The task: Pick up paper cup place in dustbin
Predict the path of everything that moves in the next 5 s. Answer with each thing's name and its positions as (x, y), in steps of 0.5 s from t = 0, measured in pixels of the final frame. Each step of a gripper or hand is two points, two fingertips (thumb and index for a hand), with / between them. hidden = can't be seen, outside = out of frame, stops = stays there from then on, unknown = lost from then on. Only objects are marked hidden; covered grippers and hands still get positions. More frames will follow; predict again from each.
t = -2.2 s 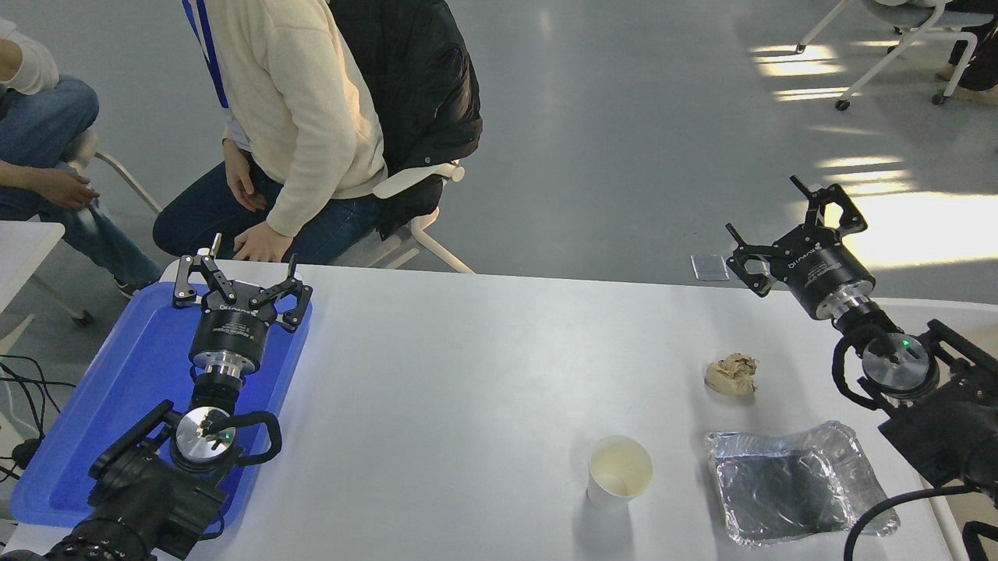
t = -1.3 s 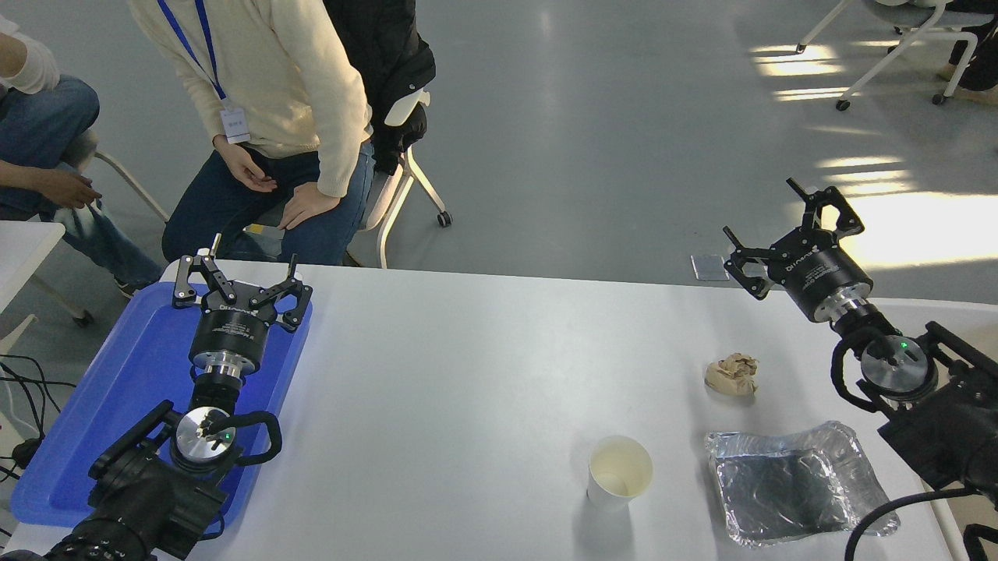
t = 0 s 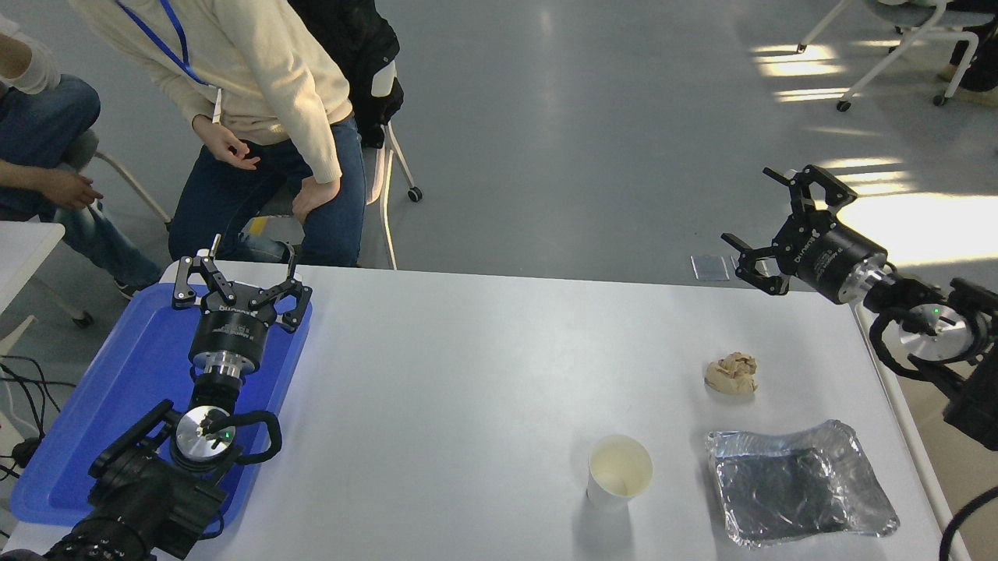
second bystander's hand: (90, 181)/(101, 195) (90, 181)/(100, 195) (89, 181)/(100, 195) (65, 185)/(74, 201) (23, 200)/(31, 213) outside outside outside (56, 146)/(65, 159) (34, 123)/(23, 136) outside
robot's right gripper: (764, 172)/(726, 232) (737, 178)/(734, 242) (712, 201)/(743, 254) (690, 242)/(741, 279) (693, 307)/(759, 321) (689, 349)/(760, 358) (692, 336)/(768, 343) (693, 313)/(776, 321) (704, 311)/(789, 321) (685, 365)/(763, 373) (642, 428)/(710, 431)

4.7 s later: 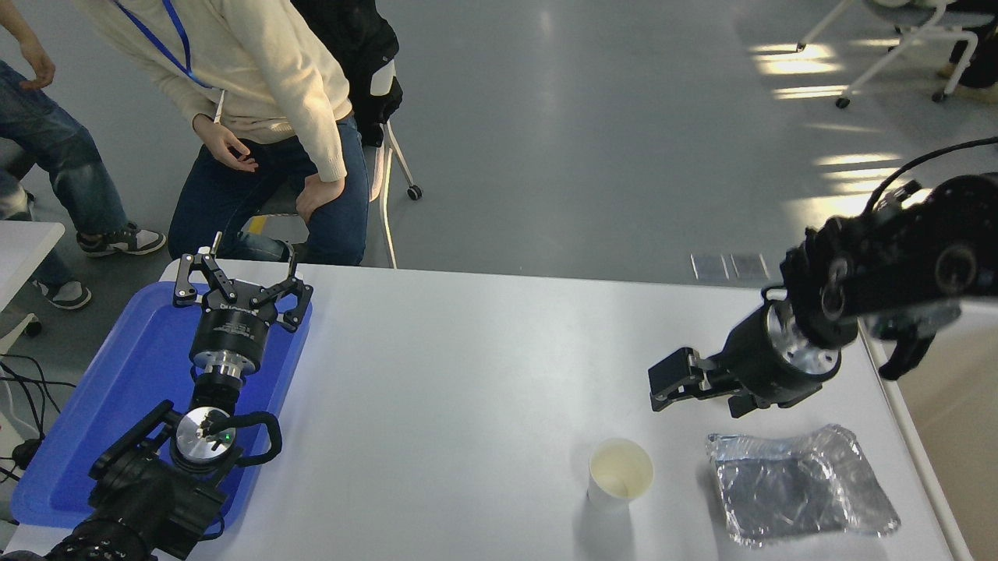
white paper cup: (619, 474) (619, 474) (619, 473) (619, 472) (624, 471) (655, 423) (704, 354) (738, 308) (755, 299) (818, 303) (937, 347)
left hand of person in cream sweater: (249, 153)/(257, 167) (249, 153)/(257, 167) (250, 152)/(258, 166) (252, 150)/(259, 165) (239, 154)/(245, 170) (243, 210)/(212, 235) (262, 198)/(232, 228) (257, 185)/(223, 204) (255, 168)/(223, 182) (252, 158)/(221, 170) (254, 147)/(248, 164)
right hand of person in cream sweater: (298, 201)/(299, 220) (298, 201)/(299, 220) (298, 200)/(300, 218) (299, 193)/(304, 212) (296, 181)/(301, 199) (284, 172)/(289, 192) (298, 174)/(302, 192) (317, 175)/(321, 201) (316, 165)/(319, 190) (311, 155)/(313, 179) (302, 161)/(302, 187)
second bystander's hand: (39, 78)/(22, 86) outside outside (65, 6)/(70, 19) (56, 3)/(61, 14) (56, 9)/(61, 22) (52, 5)/(56, 17) outside outside outside outside
robot's right gripper: (658, 399)/(730, 405) (634, 446)/(699, 449) (630, 463)/(686, 464) (647, 474)/(650, 474) (648, 467)/(648, 467) (679, 422)/(679, 422) (728, 358)/(728, 358) (777, 298)/(777, 298) (791, 296)/(791, 296) (849, 301)/(849, 301) outside

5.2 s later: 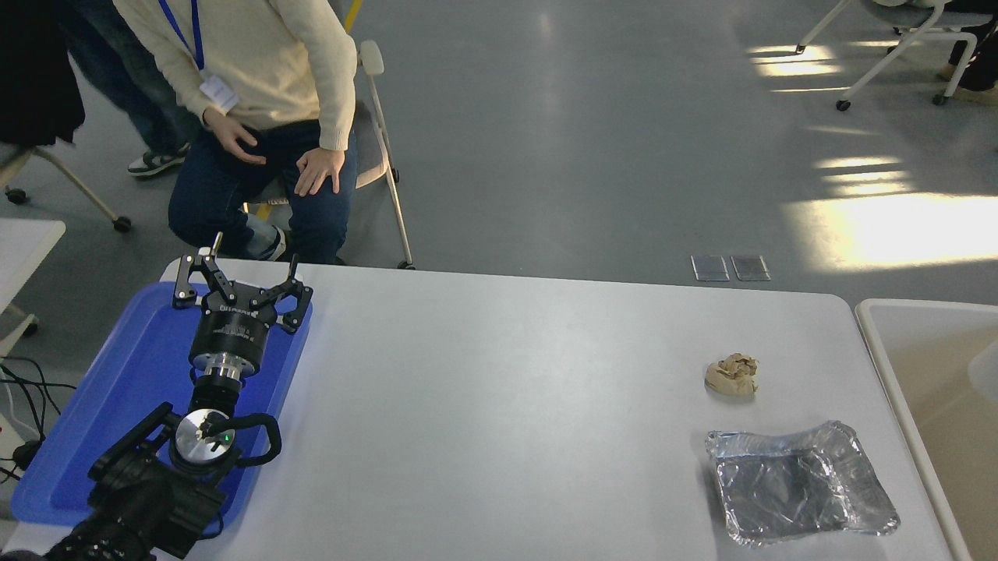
white paper cup: (992, 371) hidden hidden hidden (980, 411) (956, 417) (953, 415) hidden hidden hidden hidden
left hand of person in cream sweater: (256, 142)/(264, 162) (226, 129)/(229, 140) (167, 71)/(152, 71) (191, 110)/(195, 127) (205, 123)/(219, 141) (206, 131)/(221, 153) (208, 123)/(225, 150) (211, 108)/(234, 143) (213, 107)/(236, 142) stops
right hand of person in cream sweater: (298, 165)/(296, 193) (276, 194)/(278, 211) (281, 201)/(284, 220) stops
robot's right gripper: outside outside outside outside outside (986, 426)/(986, 426) (954, 401)/outside (945, 369)/outside (945, 286)/outside (862, 297)/(932, 313) (775, 339)/(844, 339)

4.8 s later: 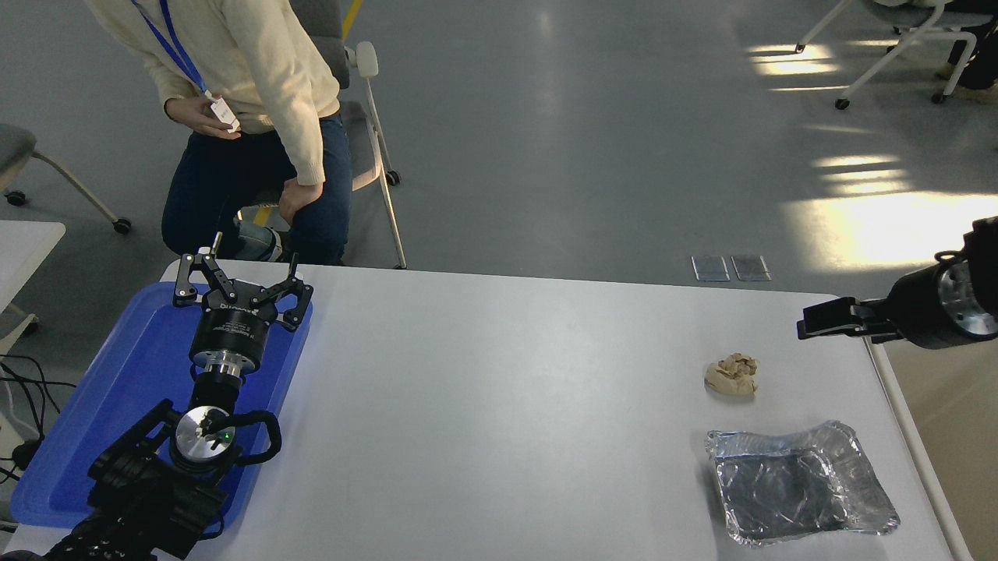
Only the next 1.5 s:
robot's right gripper: (801, 329)/(870, 334) (728, 348)/(799, 352) (658, 365)/(731, 373) (634, 372)/(710, 375)

